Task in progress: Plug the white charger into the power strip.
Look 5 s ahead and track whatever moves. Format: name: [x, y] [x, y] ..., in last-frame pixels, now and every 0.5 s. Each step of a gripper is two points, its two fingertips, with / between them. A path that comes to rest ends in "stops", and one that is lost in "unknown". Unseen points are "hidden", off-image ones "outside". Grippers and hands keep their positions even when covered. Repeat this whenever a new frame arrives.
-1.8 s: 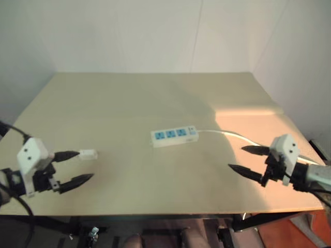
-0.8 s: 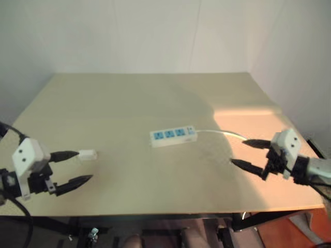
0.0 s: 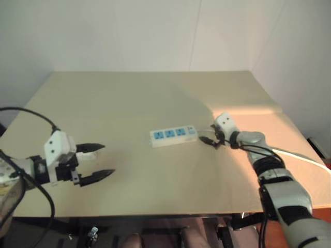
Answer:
white power strip with blue sockets: [175, 136] [169, 136] [163, 138] [160, 138] [160, 139] [162, 142] [165, 146] [165, 147] [165, 147] [164, 147] [159, 153]
white charger: [88, 154] [83, 157] [81, 158] [81, 159] [81, 159] [82, 158] [84, 156] hidden hidden hidden hidden
left gripper: [105, 146]/[115, 169] [110, 146]/[118, 170] [111, 145]/[119, 169] [112, 145]/[120, 169] [113, 144]/[121, 169] [114, 145]/[122, 169] [120, 143]/[125, 167] [124, 143]/[127, 168] [128, 143]/[129, 168] [127, 144]/[128, 169] [114, 142]/[113, 167]
right gripper: [210, 126]/[198, 137] [203, 129]/[197, 133] [200, 134]/[197, 136] [198, 135]/[195, 138] [196, 133]/[192, 137] [197, 141]/[193, 146] [206, 139]/[199, 148] [198, 140]/[189, 151] [186, 143]/[175, 156] [182, 145]/[170, 158] [178, 149]/[167, 164]

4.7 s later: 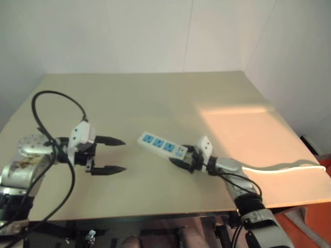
white power strip with blue sockets: [162, 148] [156, 156] [150, 165] [149, 167] [149, 166] [149, 166] [149, 168] [146, 172] stops
white charger: hidden hidden [81, 157] [81, 157] [81, 156] [82, 156] [122, 132] [148, 142] [158, 154] [157, 159] [154, 164]
left gripper: [126, 144]/[127, 169] [106, 142]/[104, 165] [86, 139]/[82, 161] [82, 143]/[78, 161] [88, 148]/[84, 161] [94, 153]/[90, 161] [130, 129]/[128, 137] [157, 136]/[155, 145] [165, 145]/[167, 153] [164, 151]/[165, 159] [161, 158]/[162, 166]
right gripper: [182, 145]/[169, 159] [175, 152]/[165, 168] [169, 158]/[162, 176] [169, 159]/[162, 178] [169, 159]/[161, 178] [169, 159]/[161, 178] [169, 161]/[162, 180] [165, 161]/[160, 181] stops

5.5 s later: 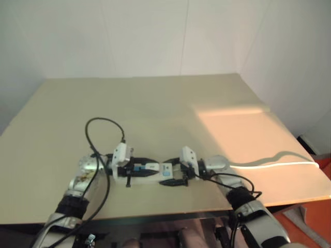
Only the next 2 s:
white power strip with blue sockets: [144, 173] [145, 174] [145, 174] [152, 172] [152, 172]
white charger: [152, 168] [153, 169] [154, 169] [160, 168] [160, 168]
left gripper: [159, 163]/[159, 172] [160, 163]/[160, 172] [152, 161]/[152, 183] [133, 154]/[131, 179] [107, 157]/[109, 181]
right gripper: [162, 162]/[158, 182] [163, 163]/[159, 183] [164, 163]/[160, 183] [179, 164]/[178, 183] [224, 160]/[220, 179]

